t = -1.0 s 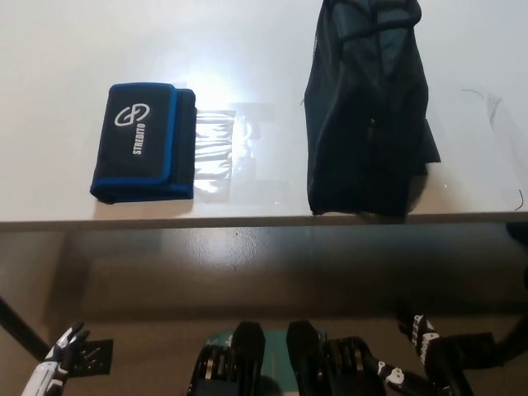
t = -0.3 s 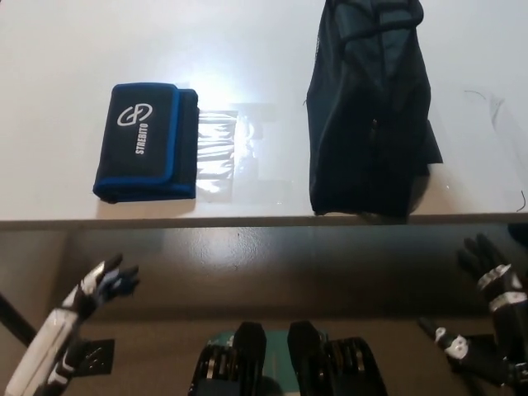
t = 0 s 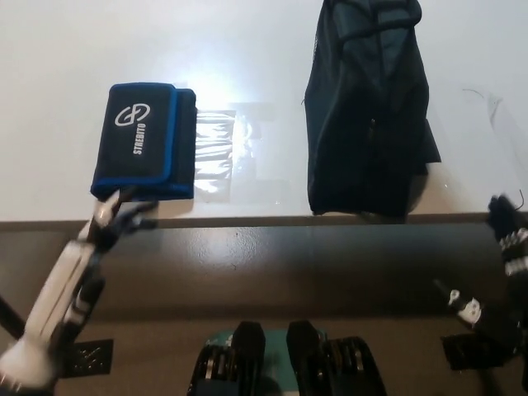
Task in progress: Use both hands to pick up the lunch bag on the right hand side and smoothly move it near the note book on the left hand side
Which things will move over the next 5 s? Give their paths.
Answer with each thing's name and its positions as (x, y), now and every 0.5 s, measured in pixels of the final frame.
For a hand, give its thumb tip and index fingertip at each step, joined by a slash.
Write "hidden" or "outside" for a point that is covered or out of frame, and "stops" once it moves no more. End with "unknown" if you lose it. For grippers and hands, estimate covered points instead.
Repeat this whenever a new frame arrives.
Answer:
dark lunch bag: (368, 107) (368, 107) (368, 107) (368, 107) (368, 107) (346, 86) (324, 72) (279, 64) (219, 74) (199, 85) (217, 90)
left robot hand: (97, 275)/(132, 190) (166, 140)/(195, 85) (262, 70)/(288, 53) (308, 76)/(322, 78) (302, 83)/(317, 91) (295, 88)/(309, 94) (275, 75)/(288, 83) (232, 68)/(245, 76) (168, 73)/(182, 77) (136, 70)/(155, 76) (148, 80)/(166, 79)
right robot hand: (436, 281)/(502, 196) (449, 197)/(526, 111) (444, 157)/(516, 82) (443, 142)/(516, 71) (434, 124)/(477, 76) (395, 88)/(409, 72) (373, 73)/(378, 65) (328, 75)/(331, 57) (271, 73)/(277, 57) (247, 72)/(245, 39) (266, 73)/(298, 42)

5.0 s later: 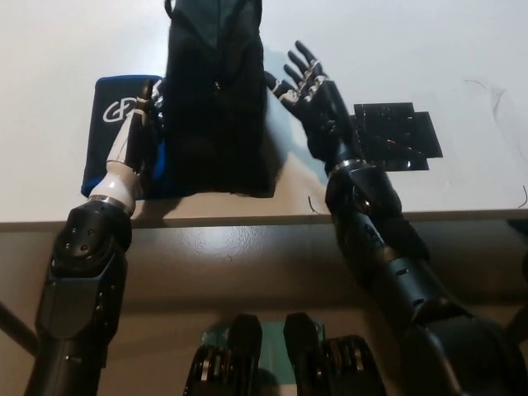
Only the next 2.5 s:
dark lunch bag: (217, 90) (226, 95) stops
left robot hand: (148, 80)/(166, 79) (119, 86)/(141, 80) (57, 122)/(80, 108) (3, 209)/(27, 183) (0, 292)/(17, 255) (0, 322)/(2, 280)
right robot hand: (266, 73)/(298, 42) (307, 66)/(347, 26) (373, 99)/(417, 38) (433, 185)/(484, 110) (451, 267)/(517, 200) (450, 280)/(516, 223)

